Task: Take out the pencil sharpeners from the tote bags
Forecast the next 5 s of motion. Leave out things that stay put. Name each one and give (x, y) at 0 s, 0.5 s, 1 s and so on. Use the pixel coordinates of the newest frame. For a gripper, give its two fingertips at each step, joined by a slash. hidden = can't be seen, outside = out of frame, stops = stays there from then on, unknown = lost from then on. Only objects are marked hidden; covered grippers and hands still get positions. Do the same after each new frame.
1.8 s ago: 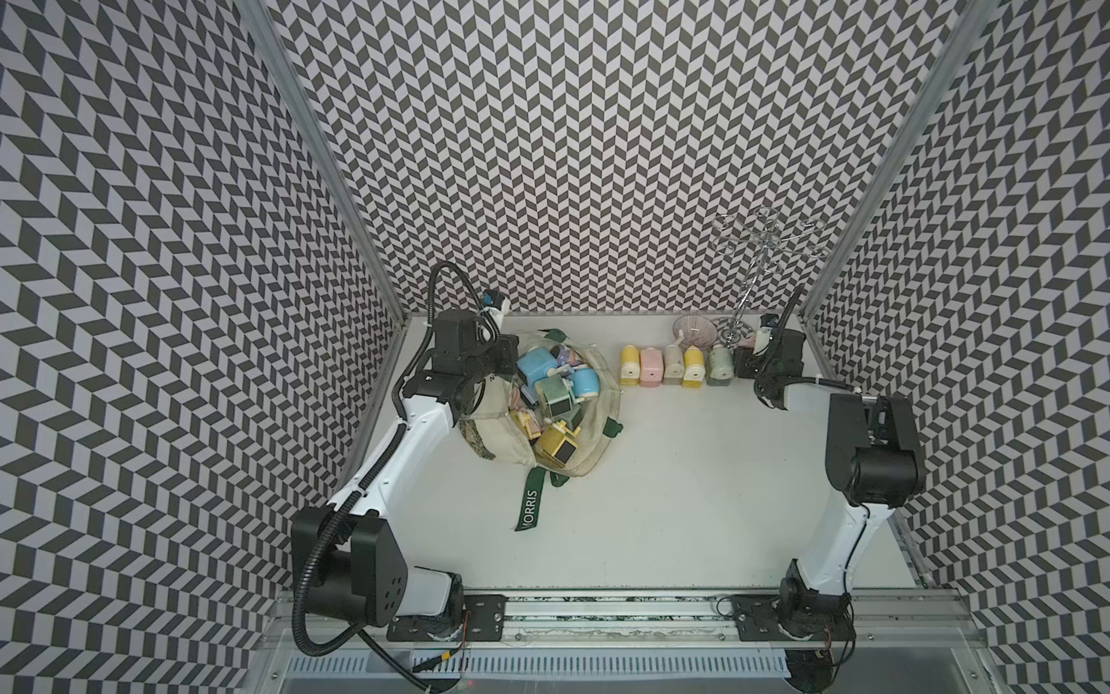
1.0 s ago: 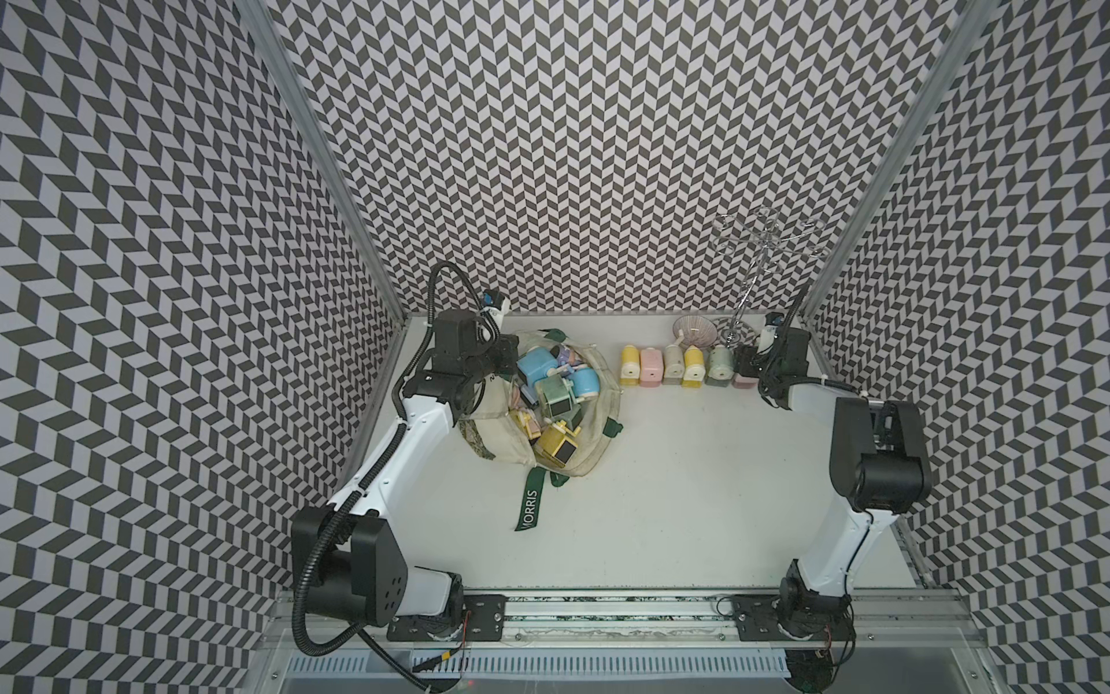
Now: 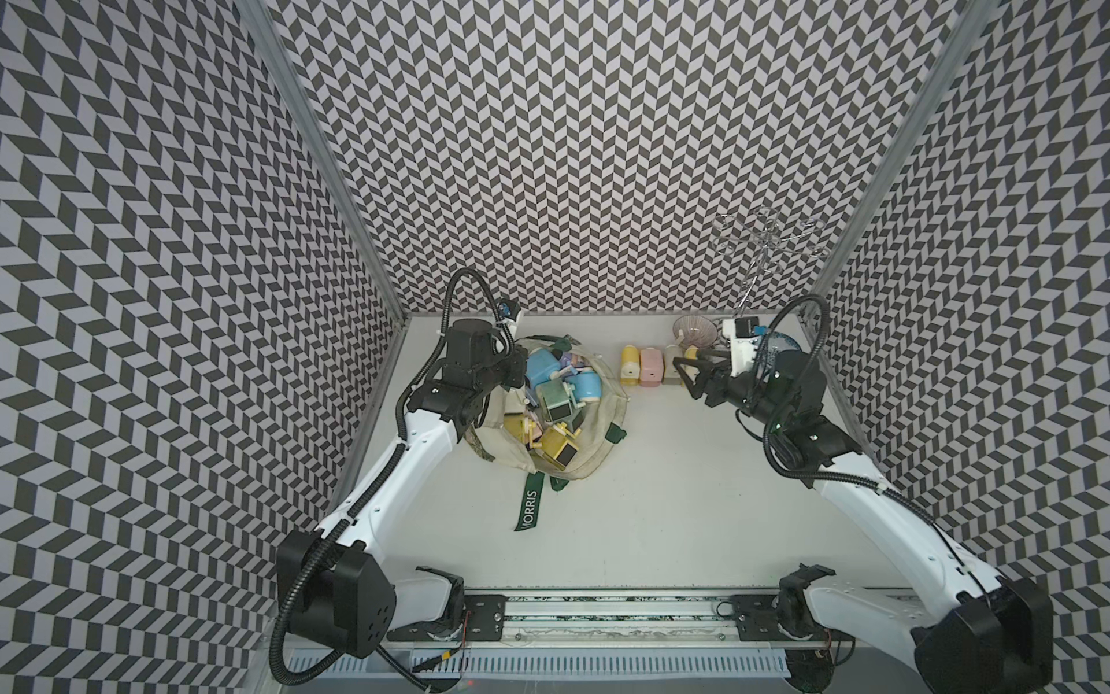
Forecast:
cream pencil sharpener: (529, 397) (534, 397) (534, 397) (532, 394) (530, 394) (525, 394) (525, 395) (524, 396) (521, 397) (521, 395) (554, 393)
right gripper: (689, 390)/(673, 359) (576, 463)/(595, 439) (552, 452)/(544, 419) (526, 421)/(514, 401) (524, 420)/(511, 402) (533, 425)/(521, 406) (528, 419)/(517, 400) (522, 412)/(512, 394) (524, 414)/(515, 398) (530, 414)/(526, 399) (569, 412)/(567, 397)

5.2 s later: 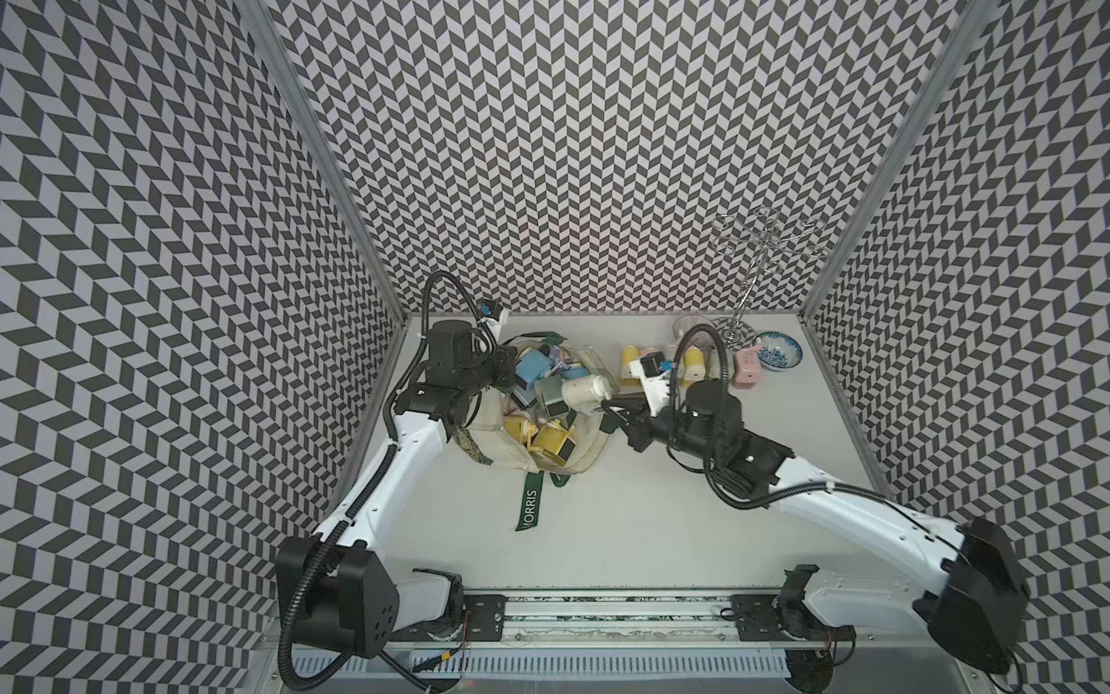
cream pencil sharpener: (586, 394) (697, 394) (735, 403) (752, 400) stops
right gripper: (604, 413)/(604, 399) (712, 416)/(707, 400) (746, 420)/(744, 405) (761, 418)/(763, 402) (764, 414)/(770, 397) (749, 415)/(748, 393) (668, 429)/(655, 404) (575, 448)/(570, 431) (551, 438)/(541, 412) (552, 431)/(541, 408) (562, 429)/(551, 408)

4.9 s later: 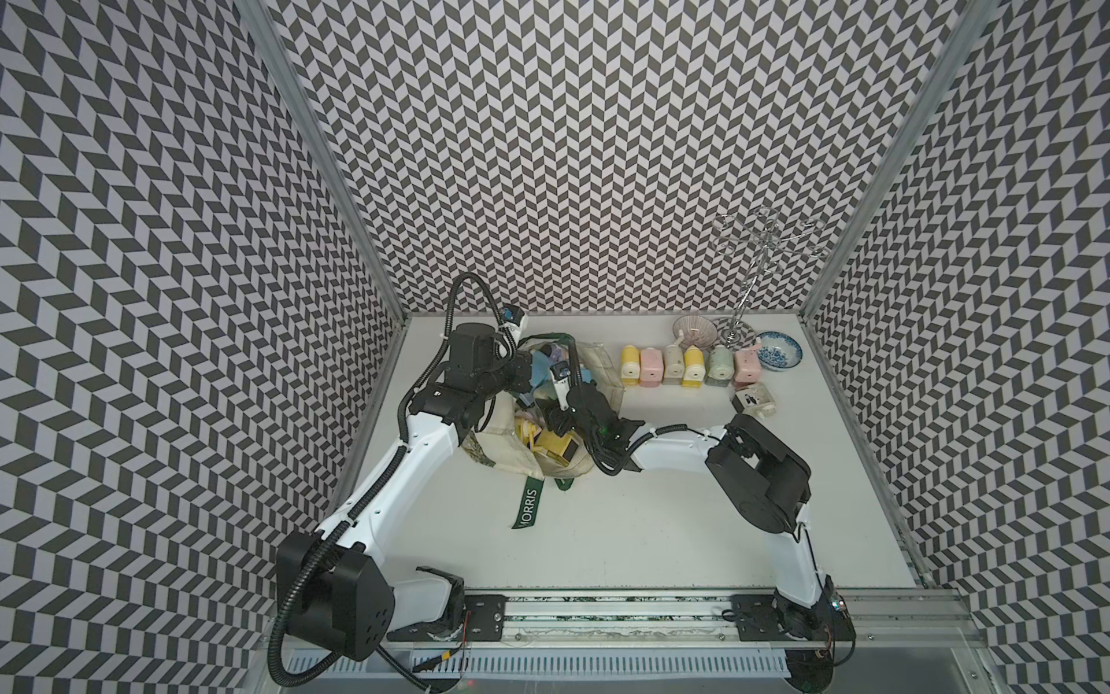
mint green pencil sharpener: (557, 404) (586, 409) (652, 411) (696, 408) (708, 406) (715, 406) (719, 409) stops
right gripper: (553, 427)/(543, 406) (585, 435)/(572, 413) (645, 430)/(637, 406) (686, 422)/(685, 399) (695, 418)/(697, 396) (702, 416)/(703, 393) (701, 413)/(703, 389) (692, 411)/(688, 386) (624, 439)/(634, 417) (565, 468)/(581, 446) (555, 466)/(565, 442)

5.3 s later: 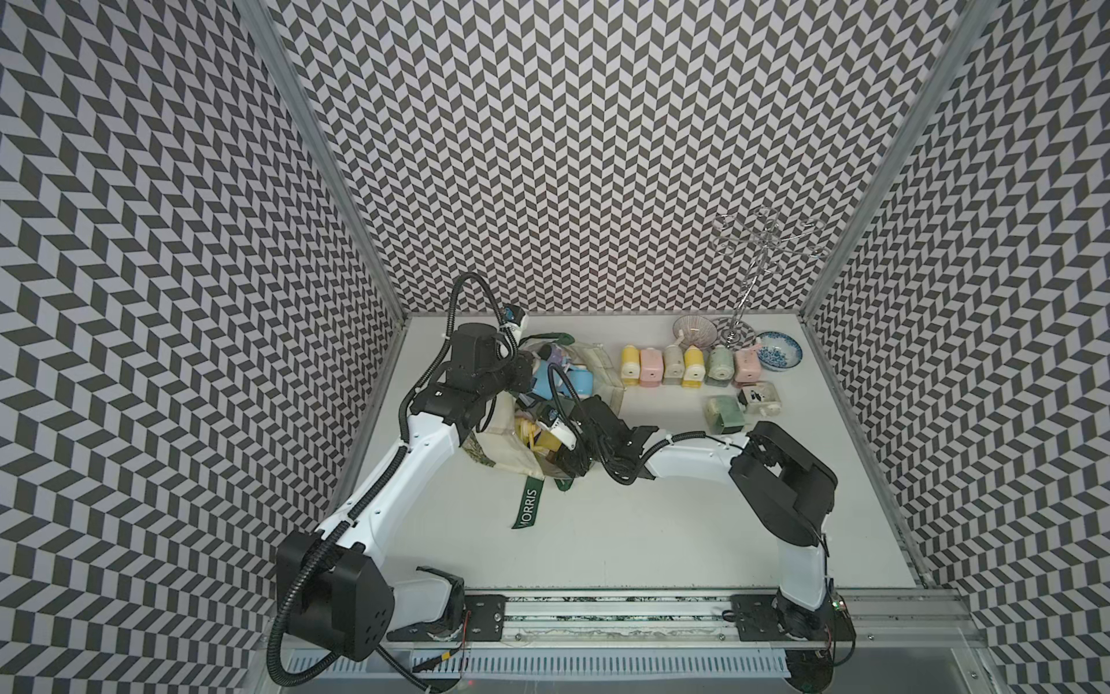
yellow pencil sharpener with dark drawer: (555, 444) (566, 440) (576, 436) (602, 423) (671, 404) (677, 413) (685, 415) (689, 415) (693, 415) (697, 416) hidden
right gripper: (548, 460)/(564, 439) (559, 456)/(576, 437) (571, 451)/(588, 435) (595, 439)/(612, 425) (663, 418)/(678, 406) (667, 427)/(672, 409) (675, 429)/(677, 408) (677, 429)/(679, 407) (679, 428)/(680, 405) (672, 404)/(669, 382) (612, 403)/(631, 399)

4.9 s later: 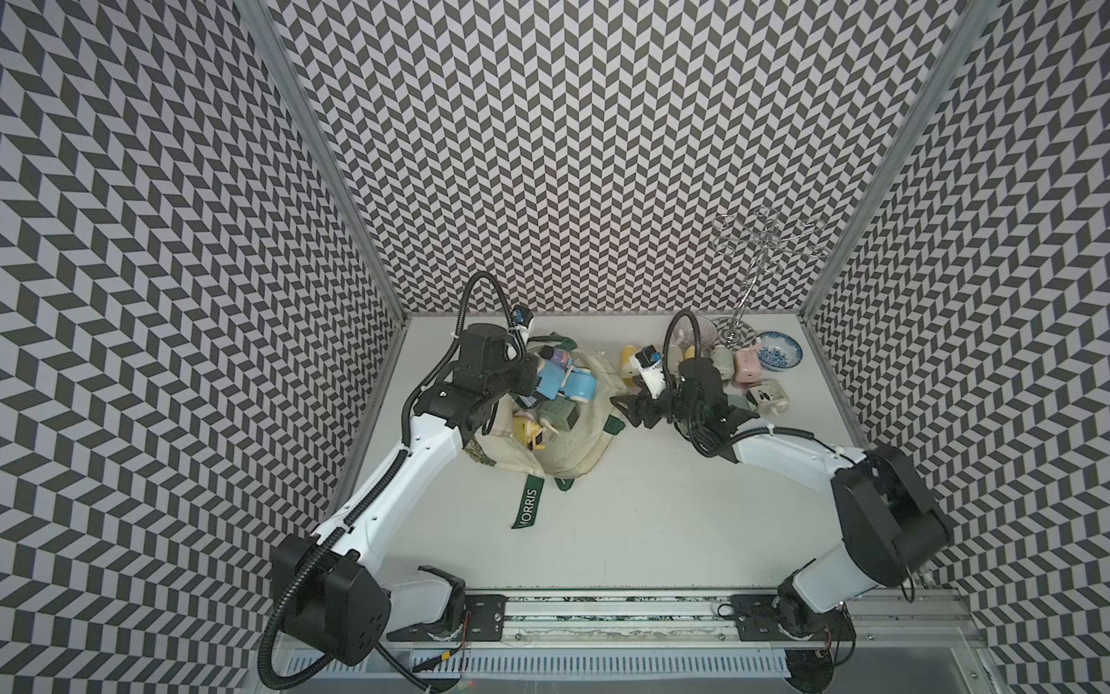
yellow pencil sharpener: (527, 430) (522, 430) (517, 430) (515, 432) (515, 432) (515, 431) (515, 431) (513, 434) (523, 445) (539, 458) (538, 459)
blue boxy pencil sharpener: (552, 380) (563, 392) (574, 403) stops
blue rounded pencil sharpener: (581, 387) (590, 408) (598, 429) (598, 430) (597, 429) (597, 429) (597, 429) (597, 429) (597, 426) (597, 423) hidden
dark green pencil sharpener: (560, 413) (565, 427) (569, 441) (569, 442) hidden hidden hidden hidden hidden hidden hidden
right gripper: (612, 401)/(631, 397) (609, 414)/(628, 409) (605, 427)/(625, 420) (585, 439)/(607, 432) (537, 464)/(559, 451) (510, 458)/(531, 445) (504, 439)/(524, 430) (502, 439)/(522, 429) (510, 445)/(529, 439) (525, 450)/(544, 451) (527, 459)/(546, 450)

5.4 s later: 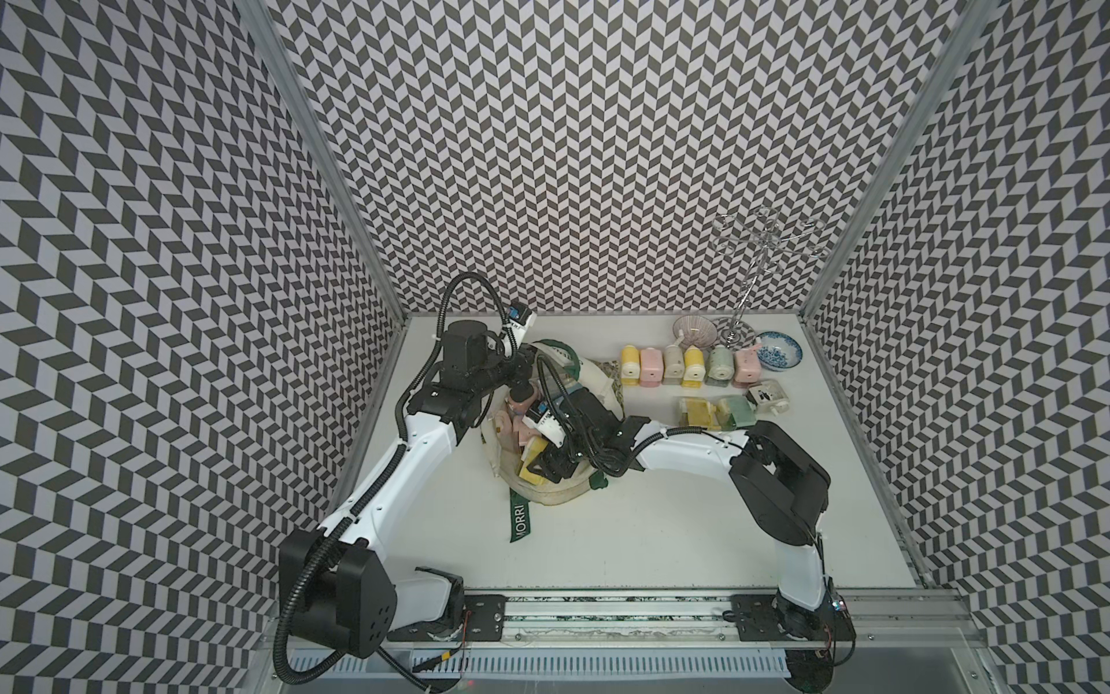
yellow pencil sharpener: (538, 460) (536, 460) (537, 464) (543, 465) (588, 432) (635, 404) (656, 405) (667, 406) (676, 408) stops
right gripper: (529, 467)/(548, 449) (529, 465)/(548, 448) (528, 472)/(548, 454) (534, 477)/(554, 457) (577, 445)/(600, 428) (623, 413)/(645, 402) (645, 407)/(660, 399) (655, 413)/(661, 393) (663, 413)/(667, 391) (665, 407)/(668, 383) (666, 397)/(668, 373)

